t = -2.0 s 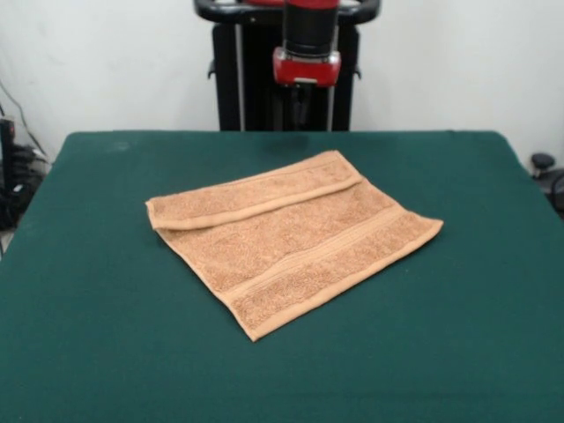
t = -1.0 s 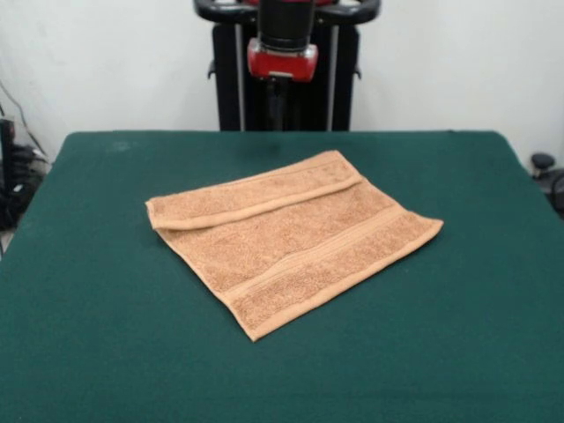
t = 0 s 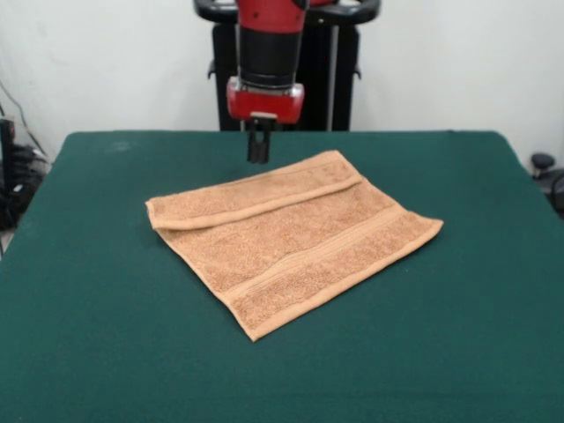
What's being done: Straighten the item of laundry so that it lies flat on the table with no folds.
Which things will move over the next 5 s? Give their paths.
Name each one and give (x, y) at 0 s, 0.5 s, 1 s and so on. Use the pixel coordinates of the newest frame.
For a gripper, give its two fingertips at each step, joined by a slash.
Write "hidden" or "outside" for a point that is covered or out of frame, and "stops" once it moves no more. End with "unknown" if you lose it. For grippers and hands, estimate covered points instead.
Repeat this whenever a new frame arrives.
gripper: (262, 161)/(262, 161) (238, 182)/(238, 182) (218, 195)/(218, 195) (209, 206)/(209, 206) (213, 217)/(213, 217) (207, 227)/(207, 227) (194, 245)/(194, 245) (194, 248)/(194, 248) (206, 242)/(206, 242) (211, 233)/(211, 233) (206, 230)/(206, 230)

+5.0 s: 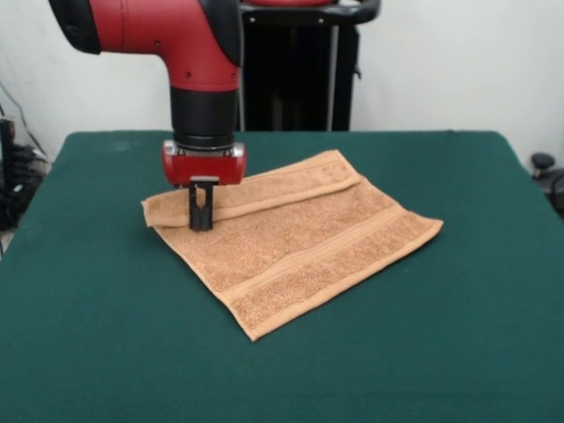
orange towel: (286, 235) (286, 234) (285, 231) (284, 226) (283, 218) (284, 215) stops
gripper: (206, 229)/(206, 229) (204, 223)/(204, 223) (206, 216)/(206, 216) (207, 207)/(207, 207) (210, 193)/(210, 193) (214, 187)/(214, 187) (225, 175)/(225, 175) (207, 163)/(207, 163) (198, 155)/(198, 155) (204, 152)/(204, 152) (203, 147)/(203, 147)

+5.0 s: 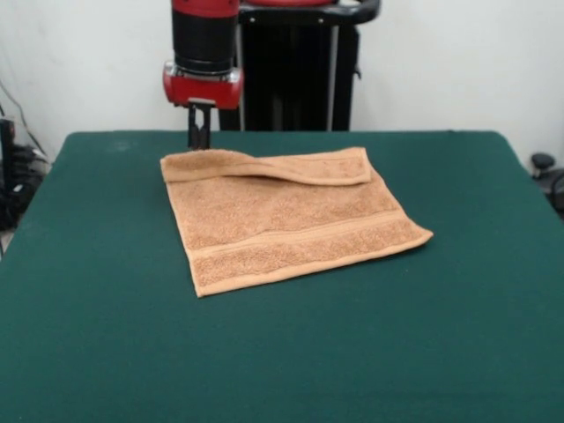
gripper: (204, 149)/(204, 149) (202, 142)/(202, 142) (198, 141)/(198, 141) (184, 139)/(184, 139) (180, 138)/(180, 138) (191, 140)/(166, 137) (193, 140)/(165, 136) (213, 144)/(184, 141) (230, 153)/(202, 151) (234, 156)/(206, 155) (226, 155)/(198, 153)

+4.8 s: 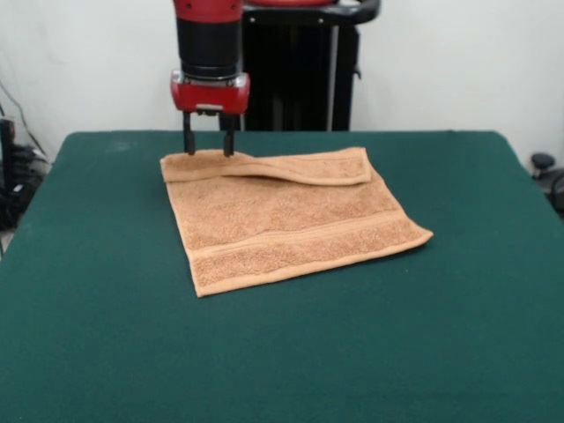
gripper: (228, 155)/(200, 154) (223, 156)/(196, 155) (232, 160)/(205, 160) (241, 164)/(215, 164) (240, 165)/(214, 165) (239, 165)/(214, 165) (230, 155)/(204, 155) (209, 125)/(183, 123) (210, 121)/(184, 118) (212, 116)/(185, 113) (214, 112)/(187, 109)

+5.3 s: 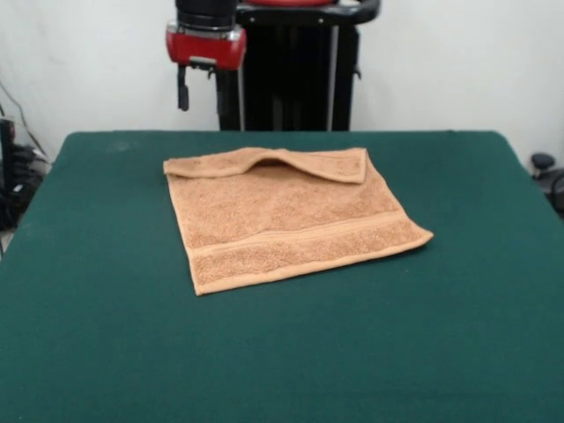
gripper: (219, 113)/(192, 110) (248, 117)/(220, 115) (286, 126)/(257, 125) (289, 130)/(262, 129) (285, 135)/(258, 133) (292, 153)/(265, 152) (296, 159)/(269, 158) (296, 160)/(269, 158) (295, 162)/(268, 160) (288, 171)/(260, 169) (282, 181)/(254, 178)

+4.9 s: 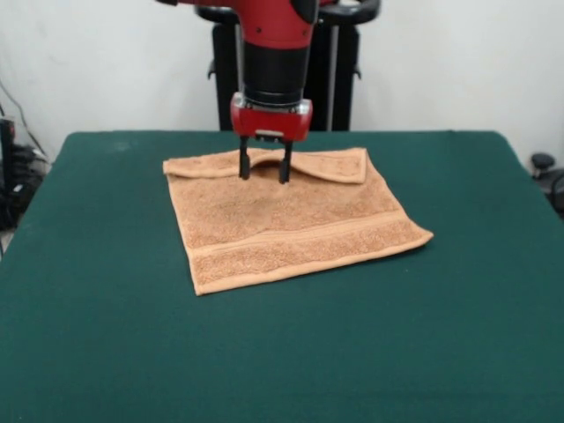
gripper: (283, 182)/(254, 179) (294, 191)/(266, 188) (307, 193)/(279, 191) (302, 190)/(274, 188) (296, 186)/(269, 183) (295, 184)/(268, 181) (292, 183)/(264, 180) (294, 176)/(267, 173) (297, 174)/(271, 171) stops

